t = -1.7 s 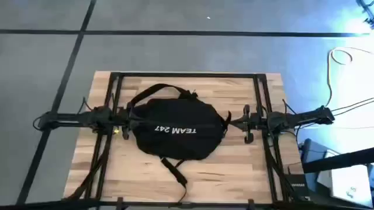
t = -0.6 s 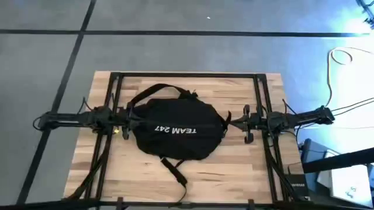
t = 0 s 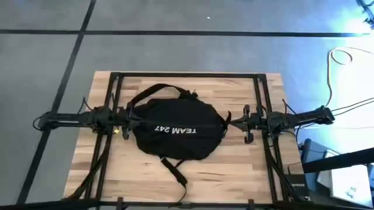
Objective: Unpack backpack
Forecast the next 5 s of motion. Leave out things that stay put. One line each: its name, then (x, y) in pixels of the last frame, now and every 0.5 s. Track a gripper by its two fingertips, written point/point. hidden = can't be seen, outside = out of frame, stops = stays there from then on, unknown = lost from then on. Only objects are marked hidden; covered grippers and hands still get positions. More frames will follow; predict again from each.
left gripper: (145, 121)/(145, 122) (145, 121)/(145, 122) (145, 121)/(145, 122) (145, 121)/(145, 122) (145, 121)/(145, 122) (145, 121)/(145, 123) (144, 129)/(141, 138) (145, 123)/(140, 141) (149, 118)/(146, 135) (147, 117)/(145, 133) (141, 116)/(139, 132)

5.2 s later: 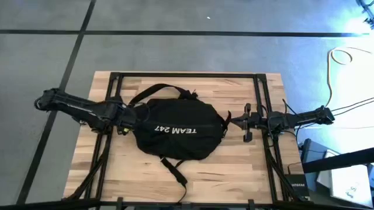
black TEAM 247 bag: (178, 128) (178, 128) (178, 128) (179, 128) (180, 128) (183, 130) (190, 132) (194, 133) stops
left gripper: (140, 116)/(138, 132) (139, 117)/(137, 131) (138, 119)/(137, 129) (139, 123)/(138, 127) (141, 125)/(140, 127) (145, 128)/(144, 130) (153, 136)/(152, 138) (159, 141)/(158, 143) (160, 144)/(159, 147) stops
right gripper: (230, 120)/(230, 121) (230, 120)/(230, 121) (230, 120)/(230, 121) (230, 120)/(230, 121) (230, 121)/(230, 122) (229, 121)/(229, 123) (224, 123)/(224, 127) (199, 128)/(201, 136) (176, 132)/(178, 144) (171, 135)/(174, 147) (167, 138)/(169, 149)

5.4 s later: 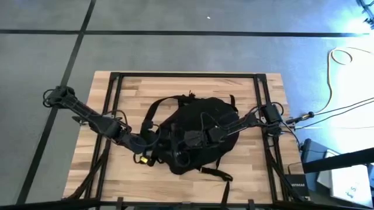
left gripper: (159, 147)/(158, 149) (159, 147)/(159, 149) (159, 147)/(159, 150) (159, 145)/(156, 153) (156, 143)/(152, 154) (154, 143)/(151, 153) (157, 144)/(154, 153) (159, 145)/(156, 153) (159, 145)/(156, 153) (157, 147)/(156, 150) (156, 147)/(155, 148)

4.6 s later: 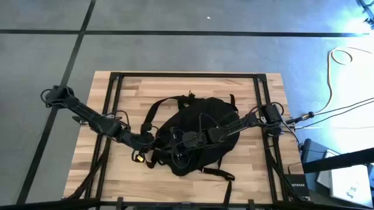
black TEAM 247 bag: (195, 134) (195, 134) (195, 134) (195, 134) (195, 134) (195, 134) (192, 131) (189, 130) stops
left gripper: (157, 147)/(156, 149) (155, 146)/(155, 148) (155, 146)/(154, 148) (155, 146)/(154, 148) (154, 146)/(154, 148) (153, 145)/(153, 147) (147, 140)/(147, 142) (143, 136)/(142, 138) stops
right gripper: (163, 143)/(165, 151) (163, 143)/(165, 151) (164, 144)/(166, 150) (166, 144)/(167, 149) (168, 145)/(168, 148) (172, 145)/(172, 147) (177, 140)/(177, 142) (184, 133)/(184, 135) (197, 124)/(197, 126) (213, 118)/(213, 120) (226, 115)/(226, 117)

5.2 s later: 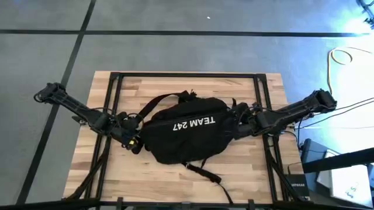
left gripper: (141, 134)/(140, 136) (141, 134)/(140, 136) (141, 134)/(140, 136) (141, 134)/(140, 136) (142, 134)/(142, 136) (147, 134)/(146, 136) (151, 135)/(150, 137) (150, 134)/(148, 140) (150, 133)/(146, 143) (151, 137)/(146, 149) (153, 143)/(147, 155)
right gripper: (230, 114)/(230, 116) (237, 116)/(237, 117) (237, 118)/(237, 120) (237, 119)/(237, 121) (234, 118)/(234, 120) (231, 117)/(231, 119) (224, 119)/(224, 121) (210, 124)/(210, 126) (196, 129)/(196, 131) (192, 131)/(192, 133) (191, 133)/(191, 134)

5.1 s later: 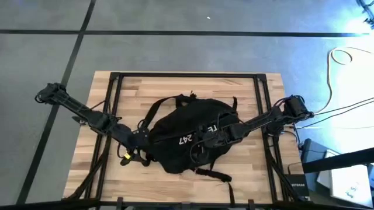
left gripper: (154, 144)/(147, 156) (163, 137)/(159, 148) (168, 134)/(166, 140) (167, 132)/(167, 135) (166, 129)/(165, 131) (164, 127)/(163, 129) (163, 127)/(162, 129) (164, 127)/(163, 130) (169, 131)/(169, 133) stops
right gripper: (191, 133)/(191, 135) (191, 133)/(191, 135) (191, 132)/(191, 134) (191, 132)/(191, 134) (191, 132)/(191, 134) (191, 130)/(191, 133) (189, 123)/(190, 132) (190, 116)/(191, 126) (189, 114)/(191, 124) stops

